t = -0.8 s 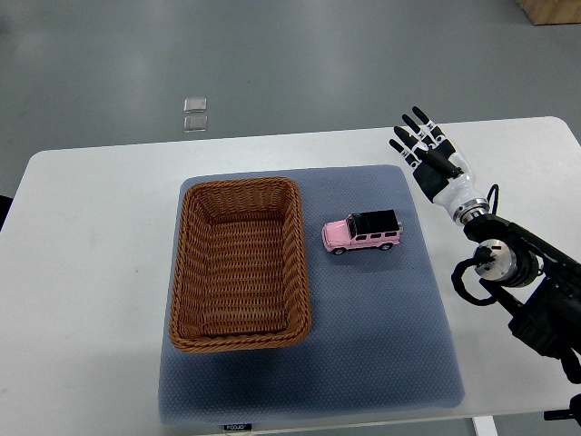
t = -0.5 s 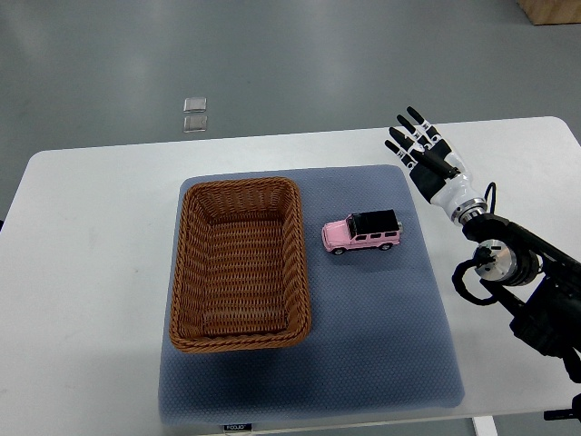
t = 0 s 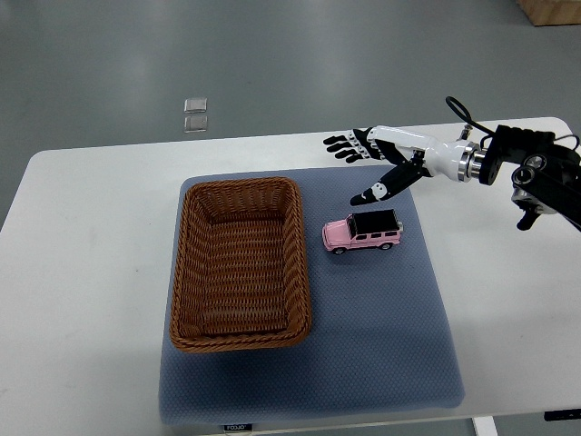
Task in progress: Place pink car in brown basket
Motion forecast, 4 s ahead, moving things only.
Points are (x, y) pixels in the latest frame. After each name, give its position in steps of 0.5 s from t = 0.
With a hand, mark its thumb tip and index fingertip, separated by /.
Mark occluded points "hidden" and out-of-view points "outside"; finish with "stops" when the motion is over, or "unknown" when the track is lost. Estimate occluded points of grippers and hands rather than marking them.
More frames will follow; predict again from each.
pink toy car: (362, 233) (362, 233) (360, 236) (368, 208) (340, 187) (272, 208) (238, 258) (234, 271) (246, 264)
five-fingered robot hand: (353, 202)/(325, 141) (380, 247)/(343, 204) (376, 249)/(350, 217) (385, 219)/(360, 189) (359, 198)/(334, 167) (292, 215)/(266, 182) (256, 262)/(231, 229) (251, 276)/(225, 244) (285, 187)/(258, 126)

